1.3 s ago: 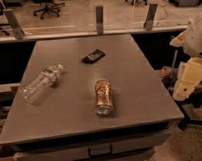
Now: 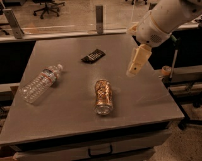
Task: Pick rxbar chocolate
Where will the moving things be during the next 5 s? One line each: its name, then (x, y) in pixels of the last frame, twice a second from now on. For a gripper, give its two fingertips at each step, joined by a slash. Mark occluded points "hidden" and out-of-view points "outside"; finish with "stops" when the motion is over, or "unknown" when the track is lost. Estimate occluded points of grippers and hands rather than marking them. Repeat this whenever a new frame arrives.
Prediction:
black rxbar chocolate bar: (93, 57) (93, 57) (93, 57) (93, 57) (93, 57) (93, 57) (93, 57) (93, 56) (94, 55) (94, 54) (96, 51)
robot gripper: (130, 76)/(129, 72) (116, 71)/(116, 66) (106, 70)/(106, 65) (98, 71)/(100, 65) (94, 67)/(96, 61) (89, 63)/(92, 58) (86, 61)/(89, 56) (89, 59)/(90, 56) (91, 57)/(90, 56) (91, 56)/(91, 54) (93, 52)/(92, 50)

